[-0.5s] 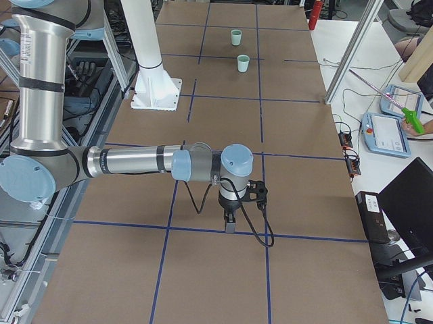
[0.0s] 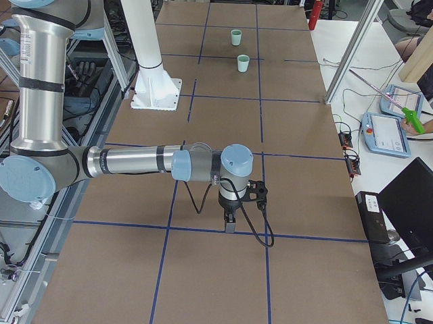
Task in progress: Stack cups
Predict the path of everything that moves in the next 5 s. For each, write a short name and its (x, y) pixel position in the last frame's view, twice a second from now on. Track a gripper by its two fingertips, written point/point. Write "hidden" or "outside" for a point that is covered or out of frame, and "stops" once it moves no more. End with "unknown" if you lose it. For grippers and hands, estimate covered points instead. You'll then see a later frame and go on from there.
right gripper: outside outside (248, 11)/(248, 9) (245, 16)/(245, 14) (239, 24)/(239, 21) (236, 30)/(236, 27) (235, 33)/(235, 30) (234, 33)/(235, 31) (236, 33)/(237, 32) (239, 33)/(240, 32) (243, 33)/(243, 32)

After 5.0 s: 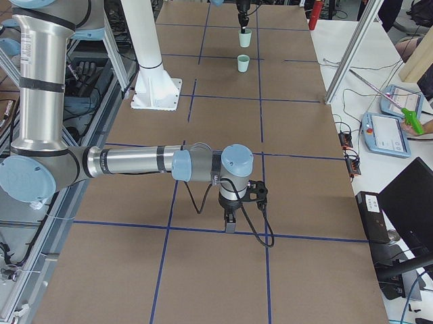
pale green cup: (245, 38) (245, 43) (245, 48) (245, 53) (244, 56) (243, 60) stops
right gripper: (243, 33)/(244, 32) (243, 38)/(244, 37) (243, 44)/(244, 42) (244, 45)/(245, 44) (245, 45)/(245, 42) (245, 44)/(246, 41) (248, 24)/(248, 21) outside outside outside outside

